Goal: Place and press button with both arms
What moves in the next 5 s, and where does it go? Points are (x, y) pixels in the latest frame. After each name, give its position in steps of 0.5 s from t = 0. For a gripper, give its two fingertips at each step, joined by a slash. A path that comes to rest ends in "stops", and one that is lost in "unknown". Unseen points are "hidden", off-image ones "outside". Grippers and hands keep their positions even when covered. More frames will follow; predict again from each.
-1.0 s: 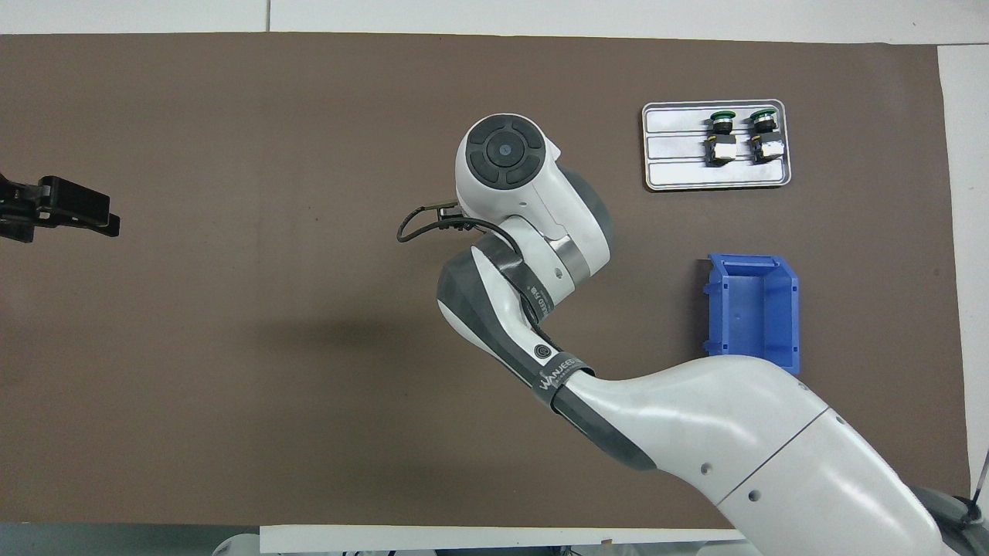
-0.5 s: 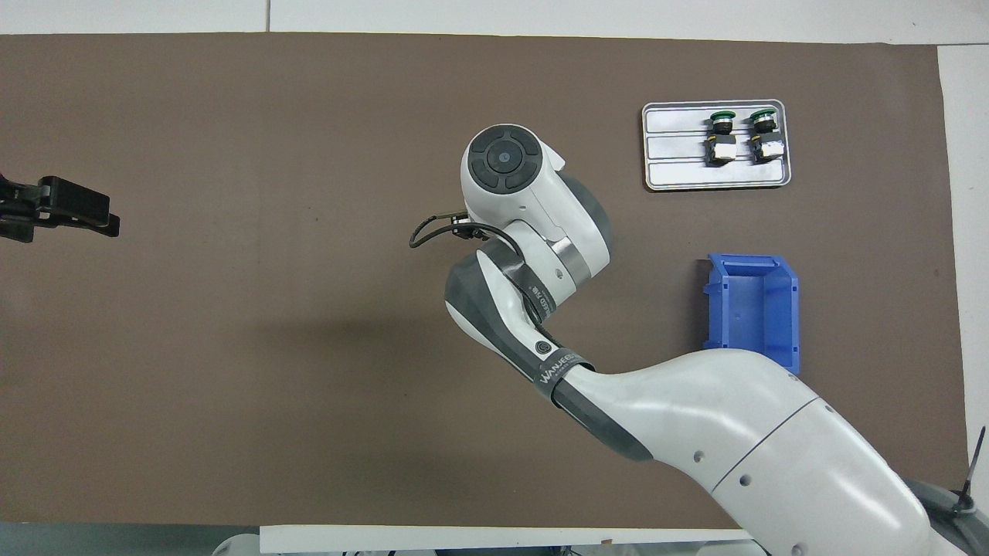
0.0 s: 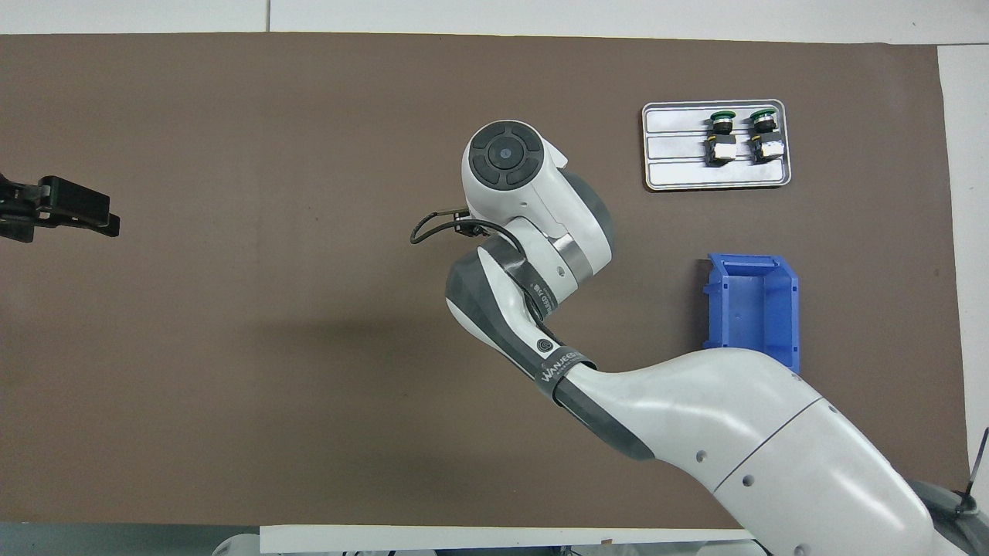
green-capped push button: hidden hidden hidden (814, 301) (792, 306) (772, 308) (763, 307) (754, 314) (748, 330) stops
robot's right gripper: (513, 229)/(492, 231) (620, 200)/(595, 198) (752, 223)/(724, 217) (851, 287)/(821, 278) (799, 303)/(773, 301) (790, 302)/(765, 305) (778, 295)/(755, 297) (766, 296)/(744, 298) (777, 294)/(735, 299) (797, 289)/(748, 295) (867, 277)/(792, 280)

